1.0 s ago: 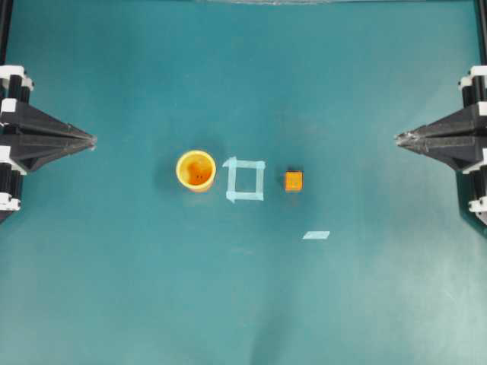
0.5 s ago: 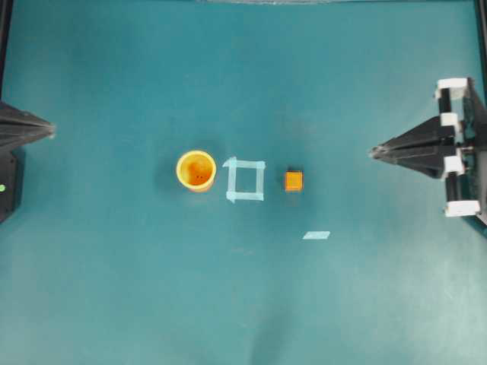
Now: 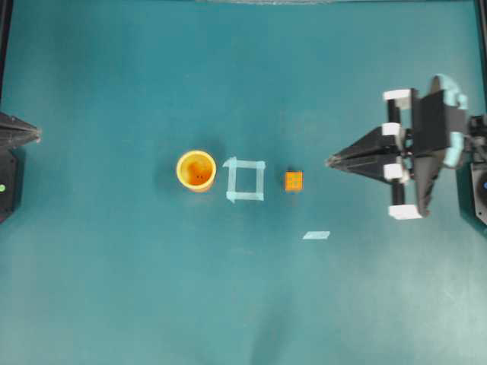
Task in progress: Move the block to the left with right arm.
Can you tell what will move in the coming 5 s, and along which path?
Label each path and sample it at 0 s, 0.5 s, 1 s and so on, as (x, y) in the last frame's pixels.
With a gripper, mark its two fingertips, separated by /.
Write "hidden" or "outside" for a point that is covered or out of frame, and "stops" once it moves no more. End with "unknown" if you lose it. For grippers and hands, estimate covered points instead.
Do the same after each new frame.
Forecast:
orange block: (294, 181) (294, 181) (292, 181) (291, 181) (266, 171) (222, 153) (162, 142) (120, 139) (105, 143) (102, 150) (100, 151)
robot's left gripper: (36, 123)/(36, 131) (28, 127)/(27, 135) (21, 128)/(20, 136) (21, 128)/(20, 136) (22, 128)/(21, 136) (21, 128)/(20, 136) (21, 127)/(20, 136) (19, 126)/(18, 134) (19, 126)/(18, 134) (22, 128)/(21, 136) (22, 128)/(21, 136)
robot's right gripper: (332, 173)/(331, 149) (289, 195)/(290, 149) (289, 205)/(290, 158) (290, 202)/(292, 160) (271, 190)/(273, 156) (224, 174)/(226, 135) (153, 160)/(156, 119) (108, 155)/(112, 113) (96, 160)/(100, 121) (96, 168)/(100, 128) (95, 167)/(98, 128)

